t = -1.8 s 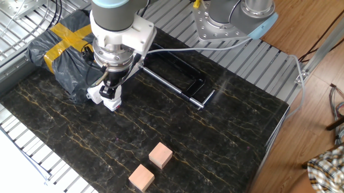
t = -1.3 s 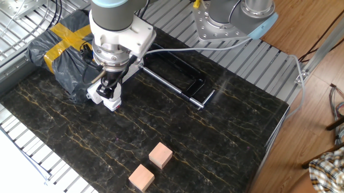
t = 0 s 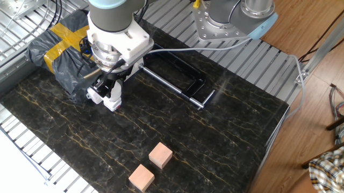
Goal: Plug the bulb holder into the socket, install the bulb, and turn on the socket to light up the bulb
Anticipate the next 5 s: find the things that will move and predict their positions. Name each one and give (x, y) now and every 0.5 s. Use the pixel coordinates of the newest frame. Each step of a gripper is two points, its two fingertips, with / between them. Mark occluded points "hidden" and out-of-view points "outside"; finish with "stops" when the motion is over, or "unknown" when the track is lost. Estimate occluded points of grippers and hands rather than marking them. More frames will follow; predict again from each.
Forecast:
gripper: (116, 90)/(116, 90) (116, 90)/(116, 90) (115, 90)/(115, 90) (116, 90)/(116, 90) (117, 90)/(117, 90) (118, 89)/(118, 89) (121, 90)/(121, 90) (124, 90)/(124, 90) (125, 91)/(125, 91) (125, 93)/(119, 93) (125, 94)/(109, 95)

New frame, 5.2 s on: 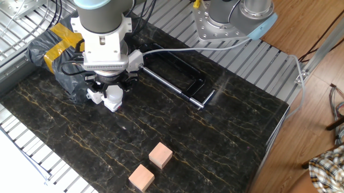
gripper: (125, 94)/(108, 95) (125, 94)/(106, 95) (125, 93)/(105, 94) (127, 91)/(105, 95) (131, 86)/(112, 98) (136, 100)/(128, 106) (136, 115)/(136, 116) (128, 118)/(128, 118) (122, 115)/(121, 115) (119, 109)/(118, 110) (119, 107)/(119, 107)

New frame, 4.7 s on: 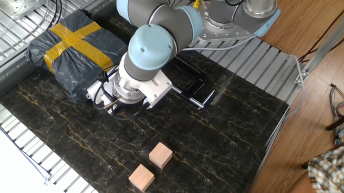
gripper: (119, 108)/(118, 108) (119, 106)/(119, 106) (116, 104)/(116, 105) (113, 102)/(113, 102) (111, 99)/(111, 99) (115, 100)/(114, 101) (120, 105)/(120, 105) (130, 106)/(130, 106) (131, 91)/(131, 92) (131, 87)/(131, 88) (117, 90)/(117, 90)

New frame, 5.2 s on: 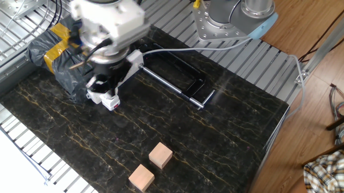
gripper: (112, 93)/(111, 93) (115, 91)/(107, 96) (121, 84)/(106, 98) (118, 78)/(105, 92) (119, 76)/(106, 89) (117, 78)/(104, 91) (116, 79)/(103, 92) stops

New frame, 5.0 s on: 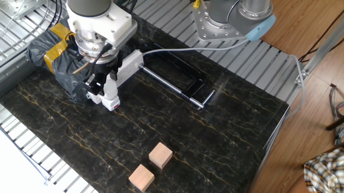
gripper: (114, 79)/(102, 93) (115, 81)/(104, 94) (114, 84)/(105, 93) (111, 86)/(106, 91) (108, 89)/(107, 89) stops

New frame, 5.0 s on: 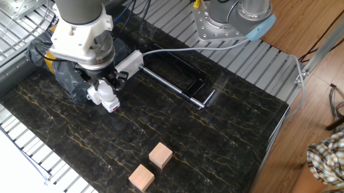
gripper: (108, 91)/(108, 91) (110, 90)/(109, 90) (111, 90)/(110, 90) (110, 91)/(109, 91) (110, 95)/(107, 91) (114, 97)/(101, 86) (114, 95)/(98, 85) (122, 94)/(103, 88) (128, 86)/(108, 91) (120, 79)/(107, 93) (108, 79)/(102, 95)

